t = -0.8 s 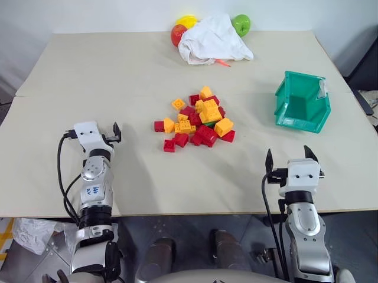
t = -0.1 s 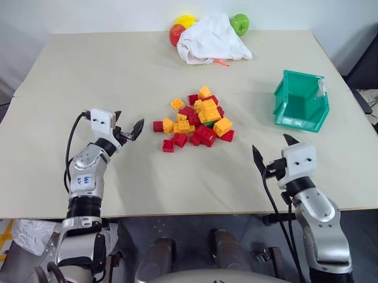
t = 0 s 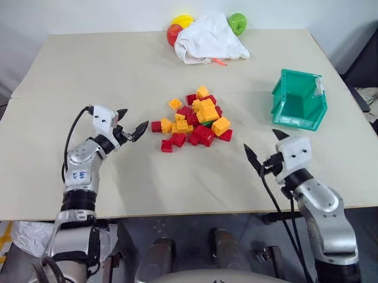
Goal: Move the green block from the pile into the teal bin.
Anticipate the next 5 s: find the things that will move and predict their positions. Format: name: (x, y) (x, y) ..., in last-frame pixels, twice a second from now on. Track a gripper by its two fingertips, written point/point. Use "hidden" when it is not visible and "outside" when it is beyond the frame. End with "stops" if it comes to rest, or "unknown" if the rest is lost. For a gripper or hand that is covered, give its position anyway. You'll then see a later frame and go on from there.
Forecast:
green block: (207, 121) (207, 120) (207, 118) (207, 116) (211, 115) (213, 115) (211, 114) (206, 113) (201, 111) (251, 104) (282, 96)
square yellow block: (220, 126) (221, 125) hidden hidden (261, 122) (261, 122) (258, 121) (252, 120) (250, 120) (260, 121) (262, 121)
long yellow block: (207, 108) (209, 107) hidden hidden (255, 96) (255, 96) hidden hidden hidden (256, 94) (256, 94)
long yellow block: (207, 115) (207, 114) (215, 111) (223, 108) (230, 107) (233, 107) hidden hidden hidden (234, 106) (234, 106)
large red block: (204, 134) (204, 134) (203, 135) (203, 135) (206, 136) (209, 136) (206, 135) (202, 134) (201, 139) (207, 141) (209, 141)
left gripper: (149, 120)/(128, 109) (162, 139)/(152, 116) (163, 138)/(154, 114) (165, 138)/(156, 113) (166, 140)/(159, 114) (165, 141)/(159, 116) (165, 143)/(159, 117) (167, 145)/(160, 120) (170, 144)/(162, 119) (204, 142)/(198, 114) (231, 129)/(220, 103)
right gripper: (244, 143)/(272, 129) (203, 123)/(214, 121) (209, 122)/(217, 117) (215, 120)/(221, 113) (252, 130)/(265, 115) (258, 134)/(276, 113) (227, 128)/(241, 107) (196, 121)/(204, 103) (195, 117)/(201, 103) (247, 112)/(255, 98) (282, 100)/(294, 87)

